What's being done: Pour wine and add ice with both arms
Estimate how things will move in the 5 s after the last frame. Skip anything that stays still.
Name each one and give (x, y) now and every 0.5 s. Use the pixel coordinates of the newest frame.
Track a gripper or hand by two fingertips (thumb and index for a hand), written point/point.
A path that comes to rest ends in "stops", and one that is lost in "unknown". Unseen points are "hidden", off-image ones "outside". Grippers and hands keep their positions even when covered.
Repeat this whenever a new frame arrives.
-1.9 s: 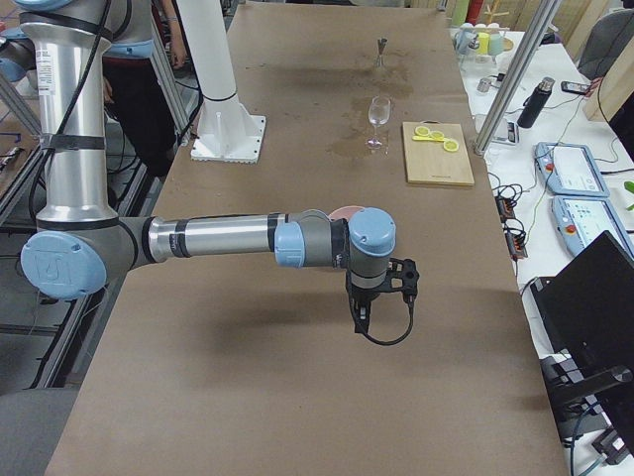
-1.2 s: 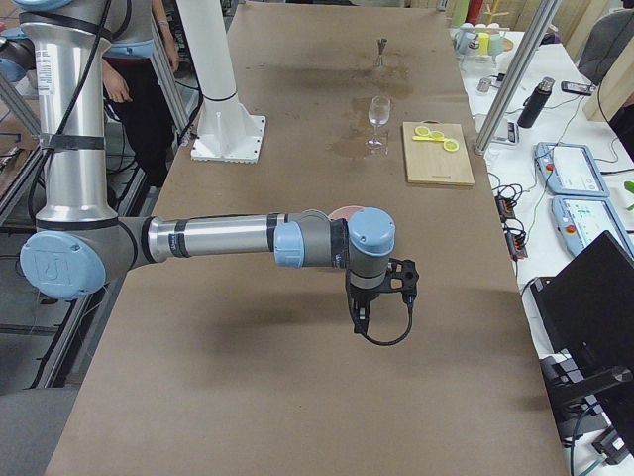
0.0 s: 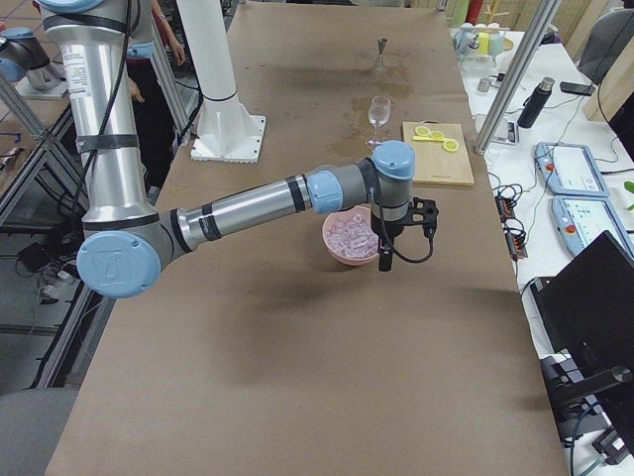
robot's left gripper: outside outside outside outside (372, 6)/(369, 11) (370, 20)/(366, 25) (369, 31)/(365, 37) (372, 39)/(368, 46) (373, 45)/(369, 53) stops
robot's right gripper: (385, 241)/(384, 270) (380, 219)/(379, 245) (370, 213)/(367, 236) (361, 215)/(358, 237) (353, 222)/(350, 242) (351, 229)/(349, 248) (351, 231)/(349, 249) (356, 232)/(354, 248) (357, 238)/(356, 247) (360, 237)/(359, 245) (364, 232)/(362, 240)

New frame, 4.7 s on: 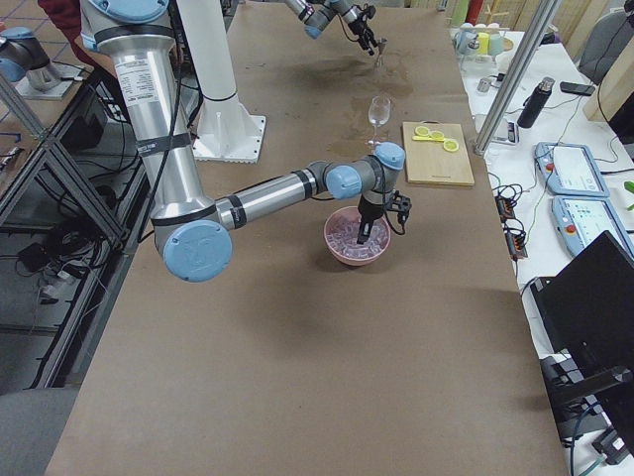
clear ice cube: (362, 245) (362, 245) (362, 245) (362, 245) (362, 245) (362, 245) (363, 243) (366, 239) (369, 235) (364, 225) (372, 220)
robot's right gripper: (362, 236)/(360, 244) (365, 230)/(363, 238) (363, 228)/(361, 239) (362, 230)/(360, 244) (363, 236)/(361, 249) (362, 238)/(361, 247) (363, 239)/(362, 244) (368, 235)/(367, 240) (371, 231)/(369, 236) (365, 219)/(363, 224) (369, 215)/(368, 220)

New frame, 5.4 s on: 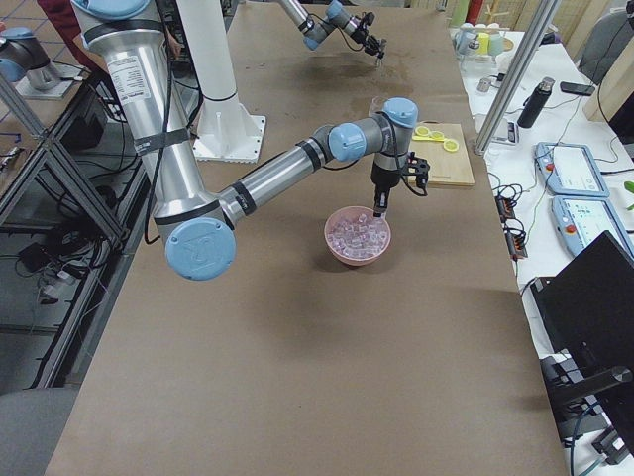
steel jigger: (380, 53) (381, 53) (385, 52) (390, 51) (400, 50) (406, 54) (400, 68) (394, 76) (386, 75) (379, 80) (376, 78)
clear ice cube: (379, 216) (385, 213) (386, 214) (389, 215) (396, 216) (400, 215) (398, 208) (394, 201) (390, 197) stops
robot's left gripper: (382, 55)/(381, 58) (382, 55)/(381, 58) (383, 55)/(382, 57) (392, 55)/(391, 57) (404, 53)/(404, 55) (408, 56)/(407, 58) (400, 78)/(399, 79) (396, 84)/(395, 86) (389, 83)/(387, 86) (382, 88)/(379, 92) (383, 88)/(380, 92)
robot's right gripper: (377, 211)/(377, 216) (382, 208)/(382, 214) (384, 209)/(384, 214) (385, 208)/(384, 214) (390, 208)/(390, 214) (398, 209)/(398, 215) (398, 200)/(398, 207) (389, 194)/(388, 200) stops

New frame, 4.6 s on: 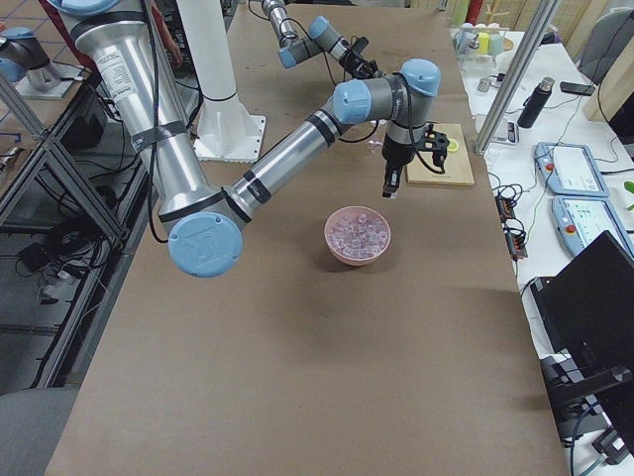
clear ice cube: (391, 196) (391, 196) (392, 194) (392, 189) (392, 188) (392, 186) (391, 185) (389, 182) (389, 178) (390, 175) (390, 172)
hand on the left: outside outside outside outside outside outside outside outside (104, 121)/(106, 128) (85, 147)/(87, 155) (66, 174)/(69, 182)
hand on the right: (174, 61)/(179, 68) (174, 60)/(179, 67) (174, 59)/(179, 66) (174, 59)/(179, 65) (174, 59)/(179, 65) (174, 59)/(179, 65) outside outside outside outside (128, 168)/(135, 175)
robot's left gripper: (382, 89)/(379, 92) (384, 88)/(381, 92) (388, 84)/(384, 89) (390, 81)/(387, 86) stops
robot's right gripper: (387, 190)/(386, 196) (387, 189)/(387, 195) (387, 188)/(387, 194) (388, 182)/(388, 188) (388, 179)/(388, 185) (387, 181)/(387, 187) (386, 181)/(386, 186) (385, 177)/(385, 182) (385, 173)/(385, 178) stops

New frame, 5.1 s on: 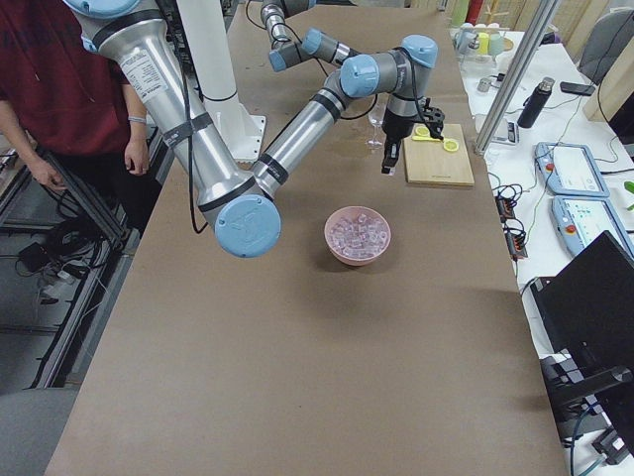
steel jigger: hidden hidden hidden hidden (386, 81) (387, 79) (388, 75) (389, 71) (391, 65) (394, 59) (391, 55)
clear ice cube: (390, 172) (392, 165) (394, 160) (395, 154) (397, 150) (396, 141) (395, 130) (394, 118) (397, 106) (398, 98) (395, 95)
hand on the left: (61, 180)/(64, 189) (80, 219)/(84, 227) (76, 267)/(79, 276) (82, 279)/(83, 287) (98, 253)/(100, 260) (104, 246)/(108, 253) (103, 253)/(107, 261) (99, 257)/(105, 266) (76, 222)/(87, 238) (62, 218)/(68, 236) outside
hand on the right: (128, 168)/(135, 175) (147, 175)/(152, 182) outside outside (121, 171)/(127, 178) (121, 173)/(127, 180) (120, 176)/(126, 183) (119, 179)/(125, 186) (105, 170)/(112, 176) (100, 155)/(106, 162) outside
robot's left gripper: (392, 79)/(389, 84) (402, 69)/(399, 74) (408, 63)/(404, 68) (405, 67)/(402, 72) (397, 73)/(394, 78) (395, 75)/(392, 80) (396, 71)/(393, 76) (401, 69)/(398, 74) (398, 67)/(396, 72) (401, 58)/(398, 62) (400, 50)/(398, 53)
robot's right gripper: (385, 167)/(385, 173) (387, 161)/(387, 166) (389, 156)/(389, 161) (390, 152)/(390, 157) (392, 148)/(392, 153) (392, 137)/(392, 142) (390, 125)/(389, 130) (390, 115)/(390, 120) (394, 104)/(393, 108) (395, 94)/(395, 98) (389, 87)/(389, 90)

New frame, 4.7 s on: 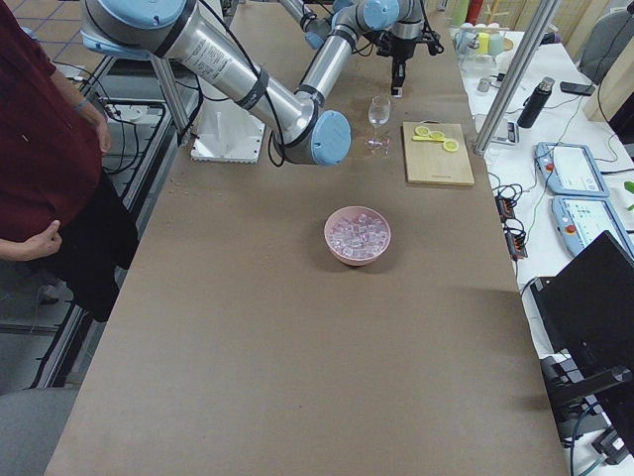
steel jigger: (394, 56) (389, 55) (383, 54) stops
clear ice cube: (397, 95) (393, 95) (389, 94) (386, 95) (385, 101) (381, 115) (379, 119) (379, 119) (379, 119) hidden hidden
hand on the left: (57, 222)/(60, 240) outside outside outside outside (28, 203)/(31, 210) (40, 214)/(39, 224) (56, 229)/(50, 242) (81, 249)/(75, 262) (98, 253)/(98, 263) outside
hand on the right: (100, 148)/(104, 155) outside outside outside outside (82, 111)/(88, 117) (91, 126)/(97, 132) (103, 146)/(110, 152) (112, 170)/(119, 176) (110, 185)/(115, 190) outside
robot's left gripper: (401, 54)/(399, 58) (398, 47)/(397, 50) (389, 46)/(388, 48) (384, 49)/(383, 51) (381, 52)/(380, 54) (381, 53)/(380, 55) (381, 53)/(380, 55) (381, 52)/(380, 55) (381, 49)/(378, 56) (369, 41)/(365, 49) (369, 25)/(366, 33)
robot's right gripper: (393, 92)/(394, 96) (385, 85)/(386, 88) (382, 91)/(383, 94) (383, 93)/(384, 96) (383, 94)/(384, 97) (384, 92)/(385, 97) (384, 87)/(388, 97) (403, 86)/(407, 99) (401, 115)/(407, 133) (381, 146)/(387, 166) (375, 192)/(385, 215)

